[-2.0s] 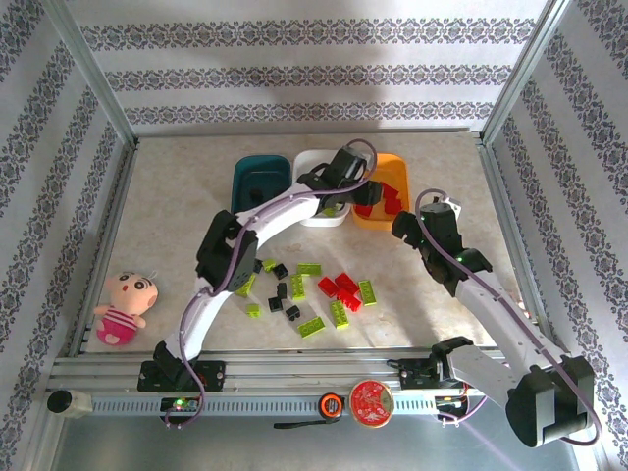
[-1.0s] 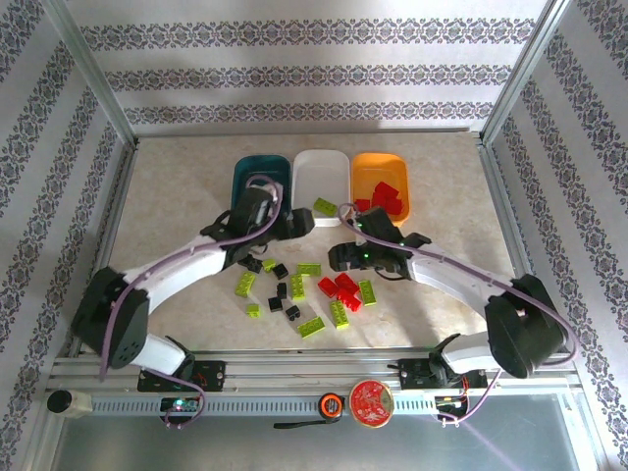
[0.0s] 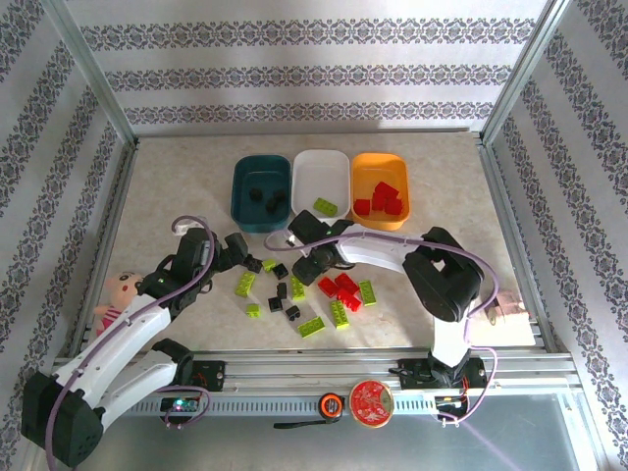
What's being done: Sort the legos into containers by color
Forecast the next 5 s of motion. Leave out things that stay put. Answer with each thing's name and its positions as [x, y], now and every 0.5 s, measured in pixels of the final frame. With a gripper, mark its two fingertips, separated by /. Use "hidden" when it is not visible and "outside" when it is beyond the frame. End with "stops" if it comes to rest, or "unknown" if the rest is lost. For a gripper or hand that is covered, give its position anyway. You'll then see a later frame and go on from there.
long lime green brick: hidden [312, 269] hidden hidden hidden [311, 208] hidden hidden [316, 211] stops
robot's left gripper: [206, 254]/[238, 241] [208, 257]/[239, 244] [210, 259]/[241, 245] [211, 258]/[241, 244] [213, 255]/[243, 242] [215, 255]/[245, 242] [219, 261]/[249, 249] stops
robot's right gripper: [305, 274]/[323, 257] [305, 271]/[318, 255] [310, 271]/[322, 259] [311, 269]/[317, 263] [312, 231]/[320, 227] [313, 192]/[327, 190] [308, 189]/[335, 185] [286, 258]/[312, 248] [291, 286]/[312, 276] [293, 293]/[310, 283] [304, 282]/[312, 278]

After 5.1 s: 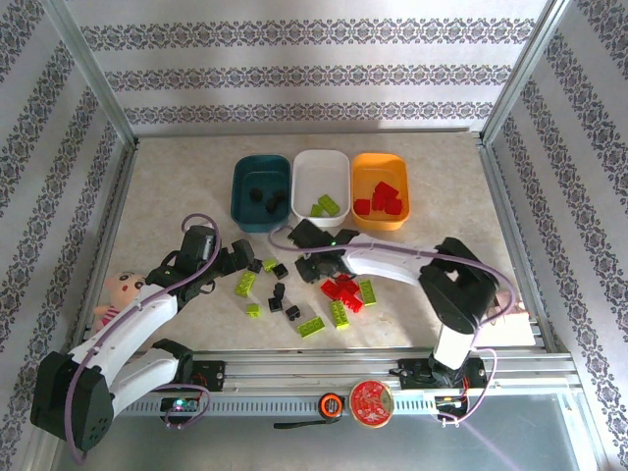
long lime green brick: hidden [317, 190] [309, 198] [307, 199] [307, 199] [307, 199] [307, 199] [307, 199] [307, 199] [307, 199] hidden
small black brick: [279, 290] [279, 290] [279, 290] [279, 290] hidden hidden hidden [279, 191] [279, 191] [279, 191] hidden
robot's left gripper: [216, 262]/[247, 251] [221, 264]/[251, 253] [243, 268]/[272, 263] [272, 281]/[290, 285] [276, 290]/[284, 292] [273, 231]/[279, 230] [267, 188]/[279, 183] [252, 184]/[276, 173] [208, 229]/[236, 216] [200, 255]/[229, 240] [200, 256]/[229, 241]
robot's right gripper: [307, 271]/[315, 267] [317, 197]/[326, 195] [314, 194]/[340, 191] [327, 211]/[354, 209] [332, 208]/[360, 206] [332, 218]/[360, 216] [309, 255]/[336, 245] [291, 274]/[316, 260] [277, 278]/[298, 264] [276, 274]/[290, 264] [289, 266]/[296, 261]

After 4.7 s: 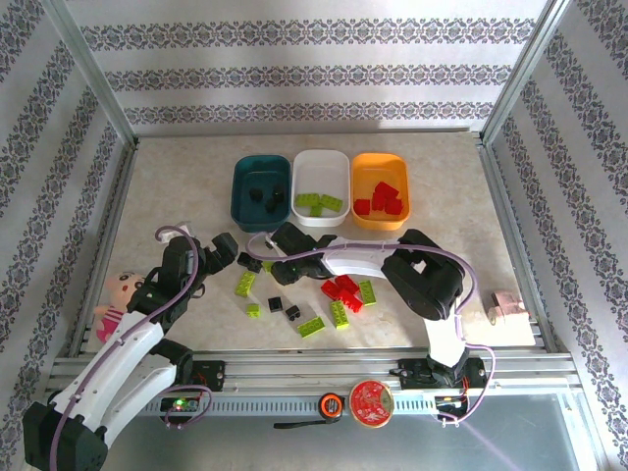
small lime green brick: [269, 265] [269, 265] [269, 265] [269, 265] hidden hidden hidden hidden hidden hidden [319, 205]
robot's left gripper: [200, 256]/[229, 240] [200, 257]/[230, 241] [207, 261]/[236, 246] [222, 271]/[249, 261] [255, 260]/[278, 261] [276, 264]/[293, 265] [254, 248]/[277, 247] [221, 261]/[254, 257] [216, 260]/[251, 255] [220, 262]/[254, 257] [234, 274]/[262, 270]
robot's right gripper: [279, 273]/[289, 266] [287, 243]/[296, 238] [264, 200]/[274, 195] [258, 201]/[282, 191] [294, 222]/[320, 215] [306, 228]/[332, 222] [287, 250]/[311, 241] [276, 267]/[295, 258] [289, 253]/[298, 249] [308, 193]/[324, 191] [308, 194]/[334, 192]

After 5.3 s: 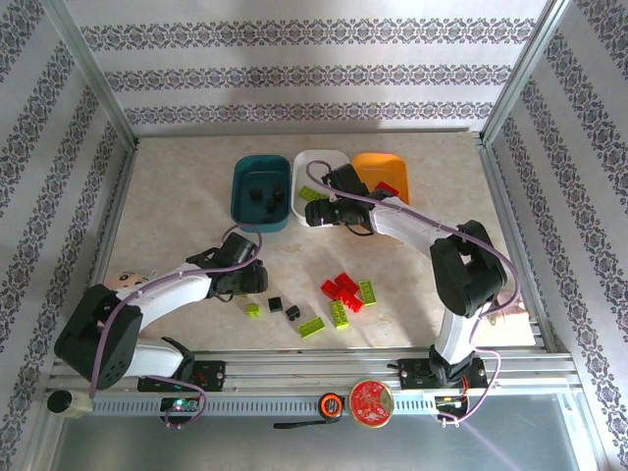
long lime green brick: [245, 284] [251, 277] [288, 232] [324, 204] [330, 212] stops
robot's left gripper: [237, 284]/[261, 282] [245, 283]/[255, 282] [288, 222]/[297, 222] [317, 188]/[333, 186] [287, 201]/[315, 196] [247, 242]/[277, 238] [240, 251]/[271, 245] [235, 250]/[266, 243] [233, 251]/[263, 244] [234, 256]/[263, 249] [235, 261]/[265, 252]
robot's right gripper: [313, 214]/[339, 211] [316, 212]/[343, 210] [333, 221]/[361, 220] [347, 243]/[376, 242] [341, 268]/[367, 264] [343, 296]/[362, 288] [347, 308]/[361, 299] [348, 309]/[359, 301] [348, 300]/[354, 296] [361, 209]/[367, 208] [365, 181]/[379, 183]

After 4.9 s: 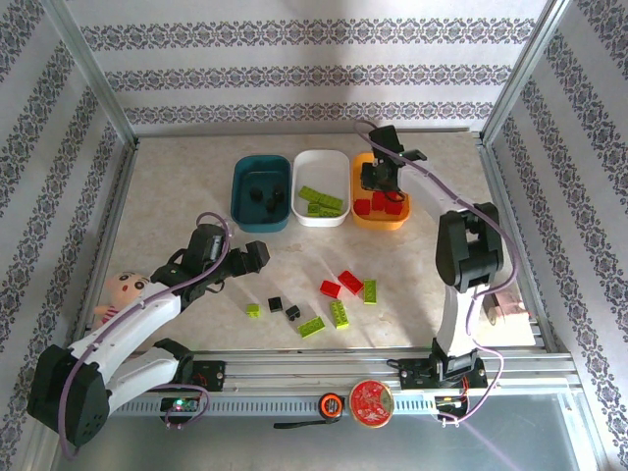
red brick: [330, 288] [330, 288] [330, 288] [331, 289] [331, 289] [341, 265] [353, 232] [366, 198] [366, 199] [366, 199] hidden
robot's left gripper: [235, 261]/[264, 252] [235, 261]/[264, 253] [234, 261]/[263, 252] [235, 260]/[264, 251] [234, 260]/[263, 251] [234, 260]/[263, 250] [233, 260]/[262, 250] [226, 265]/[256, 254] [227, 262]/[252, 250] [233, 254]/[252, 244] [233, 263]/[249, 257]
robot's right gripper: [369, 182]/[377, 183] [360, 181]/[385, 184] [316, 273]/[337, 261] [315, 292]/[333, 276] [323, 293]/[335, 281] [323, 262]/[330, 257] [362, 182]/[371, 182] [357, 184]/[382, 187] [350, 195]/[377, 196] [353, 199]/[380, 201] [353, 201]/[380, 203]

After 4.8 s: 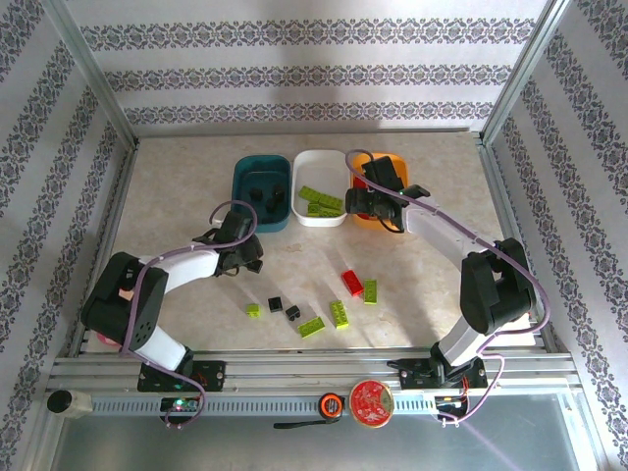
small black brick: [255, 266] [255, 269] [255, 269] [255, 269] [255, 269] hidden hidden hidden hidden hidden [262, 208]
robot's left gripper: [234, 257]/[254, 249] [232, 265]/[243, 261] [234, 230]/[245, 226] [248, 188]/[268, 179] [197, 189]/[227, 171] [162, 230]/[187, 208] [167, 230]/[191, 208] [172, 232]/[197, 209] [175, 232]/[200, 210] [180, 234]/[205, 212] [203, 251]/[230, 234]
robot's right gripper: [354, 201]/[381, 203] [353, 200]/[379, 202] [353, 204]/[380, 206] [325, 236]/[352, 232] [275, 255]/[300, 246] [247, 274]/[268, 262] [255, 270]/[271, 260] [249, 267]/[263, 257] [256, 263]/[264, 258] [257, 201]/[265, 198] [251, 193]/[269, 188]

